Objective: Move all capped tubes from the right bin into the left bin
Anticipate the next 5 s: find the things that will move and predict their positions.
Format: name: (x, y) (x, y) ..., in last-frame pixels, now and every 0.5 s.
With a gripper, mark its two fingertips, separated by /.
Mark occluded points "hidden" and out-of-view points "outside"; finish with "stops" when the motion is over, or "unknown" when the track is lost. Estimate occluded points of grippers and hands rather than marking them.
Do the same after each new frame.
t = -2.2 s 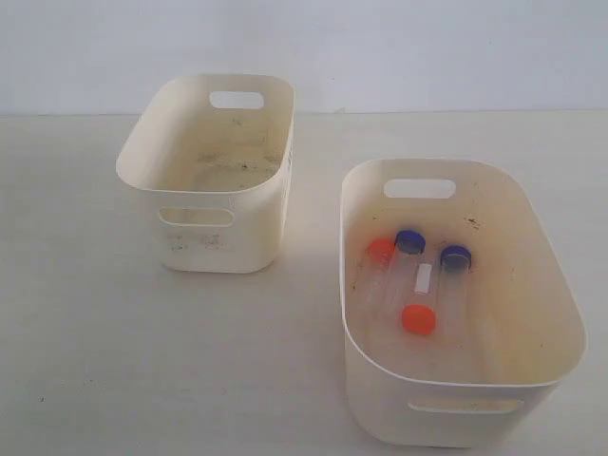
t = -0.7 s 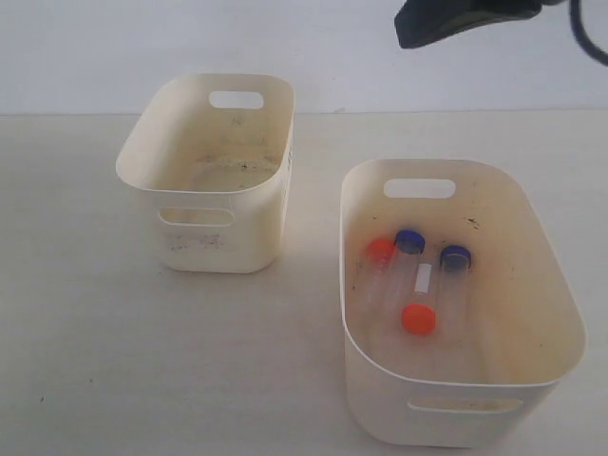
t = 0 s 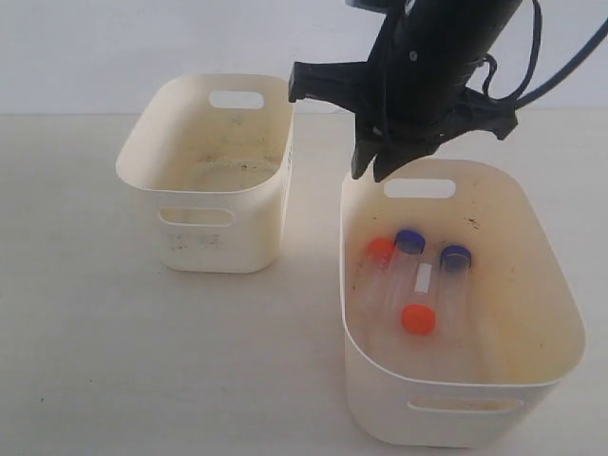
robot's right gripper: (344, 170)/(364, 174) (373, 206)/(394, 211) (375, 250)/(394, 256) (378, 260)/(396, 266) (367, 258)/(409, 270) (384, 252)/(425, 261) (393, 248)/(434, 256) (396, 249)/(437, 256) (394, 265)/(435, 271) (397, 281)/(437, 286) (399, 283)/(456, 286)

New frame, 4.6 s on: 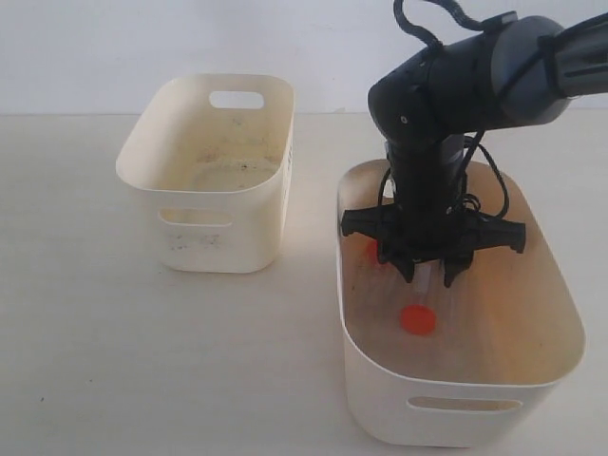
orange-capped tube with white label: (422, 293) (422, 293) (422, 293) (422, 293) (422, 293) (422, 293) (422, 293) (425, 294) (428, 296) (428, 296) (432, 278)
blue-capped clear tube: (454, 293) (454, 293) (454, 293) (454, 293) (454, 293) (454, 293) (454, 293) (459, 293) (466, 294) stops
robot's right gripper: (396, 282)/(436, 286) (396, 285)/(453, 288) (381, 292)/(435, 296) (390, 293)/(434, 297) (392, 290)/(437, 296) (397, 264)/(444, 269) (404, 309)/(452, 317) (391, 308)/(436, 315) (394, 310)/(438, 314) (397, 316)/(436, 320) (402, 312)/(441, 316)

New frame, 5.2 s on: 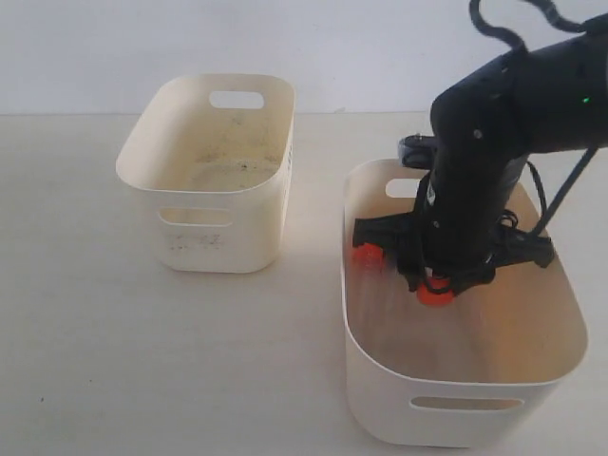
orange-capped tube with white label: (434, 266) (449, 185) (343, 59) (218, 79) (218, 198) hidden hidden hidden hidden hidden hidden
robot's right gripper: (402, 280)/(442, 285) (412, 184)/(456, 191) (284, 45)/(325, 61) (157, 62)/(197, 72) (157, 100)/(212, 111) (265, 39)/(270, 40) (361, 146)/(361, 146) (406, 200)/(406, 200) (392, 233)/(392, 233) (402, 281)/(402, 281) (397, 302)/(397, 302)

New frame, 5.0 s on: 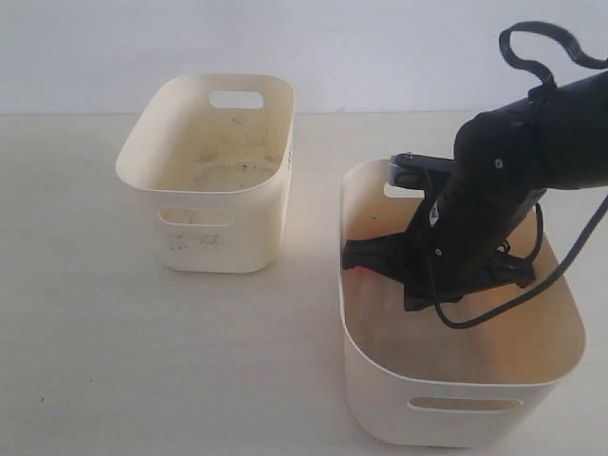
blue-capped clear tube: (394, 282) (394, 282) (394, 282) (400, 284) (405, 285) (421, 179) (290, 59) (205, 120) (202, 207) stops
robot's right gripper: (397, 302)/(397, 302) (369, 286)/(404, 291) (365, 294)/(402, 299) (367, 310)/(404, 315) (375, 310)/(405, 314) (390, 199)/(423, 201) (244, 70)/(277, 79) (163, 121)/(206, 129) (159, 123)/(223, 132) (302, 121)/(303, 121) (376, 209)/(376, 209)

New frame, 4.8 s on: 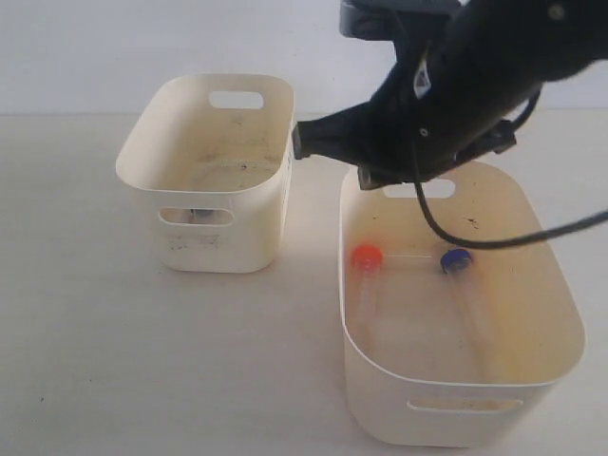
robot's right gripper: (357, 183)/(357, 183) (404, 241)/(404, 241) (398, 245)/(399, 245) (388, 277)/(388, 277) (378, 286)/(378, 286) (360, 283)/(379, 286) (367, 259)/(369, 259) (380, 259)/(380, 259) (394, 261)/(394, 261) (401, 255)/(401, 255) (375, 263)/(400, 269)

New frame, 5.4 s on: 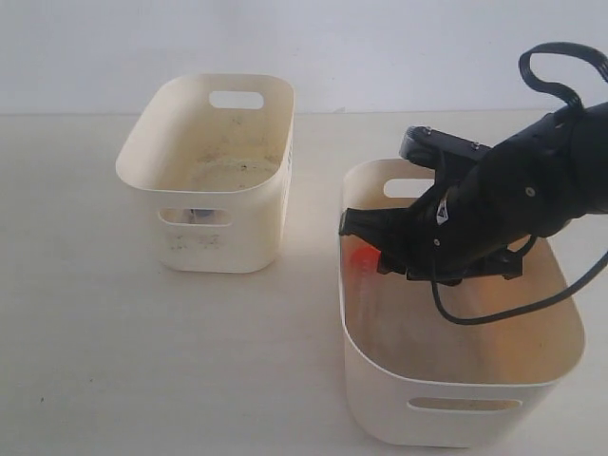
orange-capped clear tube: (365, 290) (365, 290) (365, 290) (365, 290) (370, 290) (390, 285) (388, 235) hidden hidden hidden hidden
robot's right gripper: (369, 263)/(399, 270) (364, 279)/(404, 289) (355, 278)/(411, 290) (349, 295)/(424, 308) (336, 296)/(410, 306) (355, 310)/(400, 315) (352, 262)/(382, 267) (379, 216)/(412, 218) (317, 73)/(352, 85) (191, 56)/(227, 65) (176, 86)/(209, 92)

